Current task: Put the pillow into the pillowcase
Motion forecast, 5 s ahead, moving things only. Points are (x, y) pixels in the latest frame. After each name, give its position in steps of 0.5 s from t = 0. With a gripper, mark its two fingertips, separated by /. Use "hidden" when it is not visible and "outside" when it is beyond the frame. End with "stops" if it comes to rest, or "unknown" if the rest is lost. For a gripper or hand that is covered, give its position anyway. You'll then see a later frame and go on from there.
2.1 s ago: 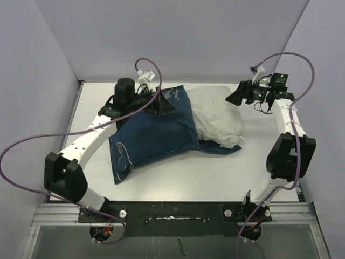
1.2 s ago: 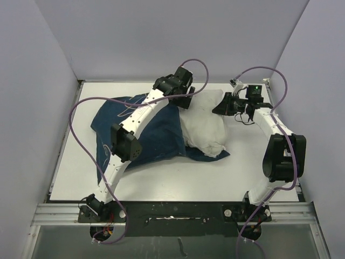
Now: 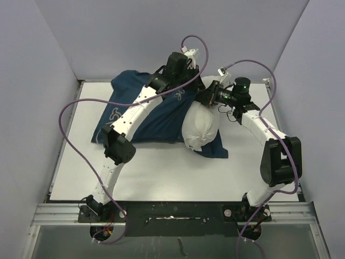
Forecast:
white pillow: (182, 112) (183, 111) (180, 110) (174, 105) (163, 100) (147, 95) (142, 90) (134, 79) (128, 76) (120, 73) (103, 66)
blue embroidered pillowcase: (151, 112) (152, 102) (147, 100) (142, 98) (133, 98) (124, 105) (126, 106) (121, 107) (116, 109) (112, 108) (103, 104)
robot's left gripper: (205, 89)/(206, 89) (192, 104)/(201, 105) (207, 102)/(222, 115) (195, 115)/(203, 121) (170, 103)/(171, 103) (152, 90)/(153, 90) (144, 82)/(144, 82) (124, 58)/(125, 57) (119, 54)/(120, 54) (103, 48)/(104, 48) (80, 48)/(81, 48)
robot's right gripper: (193, 99)/(193, 99) (211, 117)/(211, 117) (207, 106)/(207, 106) (202, 100)/(203, 101) (218, 93)/(223, 89) (190, 120)/(199, 123) (173, 117)/(181, 124) (166, 111)/(172, 120) (158, 105)/(161, 114) (157, 108)/(158, 119) (148, 99)/(146, 109)

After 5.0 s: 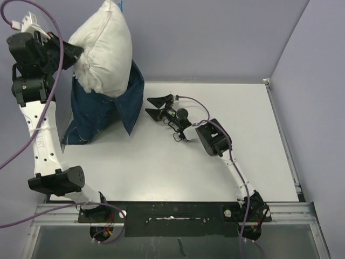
white pillow: (102, 66) (98, 67) (96, 71) (93, 73) (90, 74) (79, 82) (73, 89) (86, 87) (123, 90) (172, 111) (186, 131)
blue embroidered pillowcase: (103, 104) (99, 105) (95, 109) (92, 113) (90, 116) (84, 129) (80, 141) (91, 138) (121, 131) (160, 135) (173, 170)
robot's left gripper: (80, 49)/(81, 48) (74, 50)/(75, 50) (72, 55)/(73, 54) (72, 58)/(73, 57) (67, 60)/(68, 59) (45, 51)/(45, 50) (48, 54)/(49, 53) (68, 53)/(68, 52) (133, 62)/(134, 62) (170, 96)/(171, 96) (187, 102)/(188, 102)
robot's right gripper: (147, 98)/(145, 108) (144, 102)/(142, 111) (130, 104)/(128, 114) (132, 102)/(132, 102) (142, 116)/(143, 123) (125, 137)/(132, 142) (116, 144)/(124, 142) (121, 112)/(127, 108) (170, 84)/(170, 83) (205, 83)/(206, 82) (213, 110)/(214, 109)

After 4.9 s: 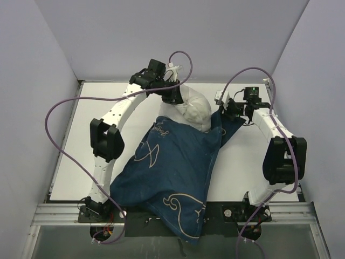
white pillow: (186, 135) (187, 107) (192, 139) (185, 139) (186, 135) (188, 136) (181, 120) (167, 122) (154, 126) (152, 124) (148, 123)
blue embroidered pillowcase: (172, 174) (179, 147) (175, 176) (168, 179) (172, 177) (172, 177) (147, 132) (127, 118) (112, 123) (107, 122) (104, 122)
robot's left gripper: (184, 106)/(184, 106) (177, 74)/(178, 74) (203, 106)/(204, 107) (186, 104)/(196, 103) (146, 102)/(161, 100) (154, 140)/(158, 138) (166, 80)/(167, 80) (158, 94)/(172, 94) (164, 90)/(181, 95) (186, 97)/(203, 108) (177, 114)/(178, 114)
robot's right gripper: (216, 113)/(217, 112) (215, 71)/(215, 70) (221, 125)/(221, 124) (241, 127)/(244, 113) (205, 93)/(210, 82) (192, 105)/(196, 101) (203, 113)/(203, 113) (190, 124)/(190, 124) (199, 114)/(200, 111) (225, 120)/(229, 119) (218, 123)/(223, 121)

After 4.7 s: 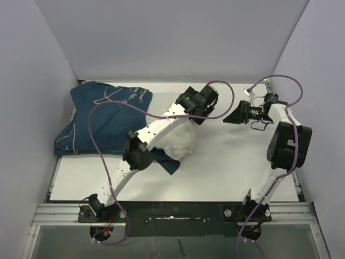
white pillow: (152, 124) (145, 122) (123, 114) (122, 113) (130, 115) (166, 112) (187, 111) (197, 111) (208, 112) (203, 117) (194, 123)
blue embroidered pillowcase: (107, 122) (102, 122) (110, 140) (113, 140) (127, 134) (161, 101) (191, 92) (216, 101) (242, 110) (241, 113) (231, 112)
robot's left gripper: (180, 105)/(194, 118) (173, 107)/(174, 108) (129, 89)/(130, 90) (126, 87)/(127, 87) (129, 96)/(130, 97) (167, 115)/(167, 116) (195, 125)/(199, 130) (199, 131)/(200, 132) (188, 98)/(190, 98) (171, 105)/(173, 105) (150, 118)/(151, 117)
robot's right gripper: (223, 121)/(228, 120) (207, 122)/(212, 120) (172, 116)/(176, 116) (149, 121)/(151, 118) (164, 110)/(164, 110) (199, 104)/(199, 104) (198, 114)/(198, 114) (211, 122)/(211, 122) (209, 137)/(209, 137) (190, 130)/(190, 129) (160, 128)/(160, 127)

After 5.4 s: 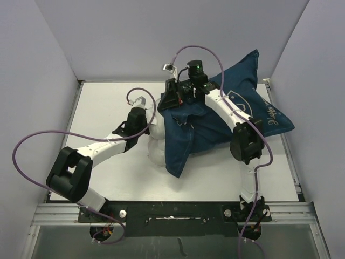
white pillow: (186, 128) (185, 130) (181, 134) (177, 135) (179, 136) (180, 136) (183, 138) (190, 137) (188, 136) (180, 137) (177, 137)
blue embroidered pillowcase: (222, 112) (224, 113) (212, 113) (206, 106) (213, 111) (220, 116) (223, 117) (228, 112) (230, 125) (220, 130) (206, 117)
robot's left gripper: (162, 124)/(163, 124) (166, 125)/(167, 124) (163, 128)/(164, 128) (144, 125)/(144, 124) (141, 120)/(142, 119) (143, 135)/(154, 129) (129, 117)/(139, 113) (178, 123)/(178, 123) (180, 107)/(180, 107) (174, 104)/(174, 104) (157, 114)/(157, 114)
robot's right gripper: (157, 110)/(156, 110) (154, 110)/(154, 110) (155, 119)/(155, 118) (144, 140)/(143, 139) (155, 127)/(155, 127) (172, 117)/(172, 117) (176, 120)/(176, 119) (177, 116)/(177, 116) (160, 119)/(160, 118) (168, 111)/(168, 110) (149, 115)/(150, 113)

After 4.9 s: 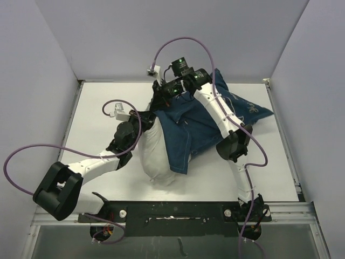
white pillow: (175, 137) (190, 137) (193, 137) (195, 135) (196, 130) (186, 116) (178, 106) (176, 109) (175, 112) (180, 110) (192, 103)
blue embroidered pillowcase: (205, 118) (216, 111) (216, 106) (214, 100) (210, 96) (210, 95) (209, 95) (200, 96) (191, 98) (187, 88) (191, 67)
robot's left gripper: (157, 111)/(158, 110) (149, 133)/(158, 121) (150, 137)/(161, 131) (180, 154)/(193, 164) (195, 143)/(200, 150) (170, 120)/(171, 120) (162, 99)/(162, 98) (163, 104)/(164, 104) (157, 125)/(158, 125) (169, 113)/(169, 112) (179, 117)/(179, 117)
robot's right gripper: (149, 110)/(150, 109) (173, 118)/(172, 102) (200, 140)/(203, 123) (204, 134)/(205, 133) (187, 123)/(187, 122) (174, 113)/(174, 112) (155, 104)/(155, 103) (172, 95)/(172, 95) (148, 122)/(148, 121) (151, 111)/(151, 110) (159, 105)/(159, 104)

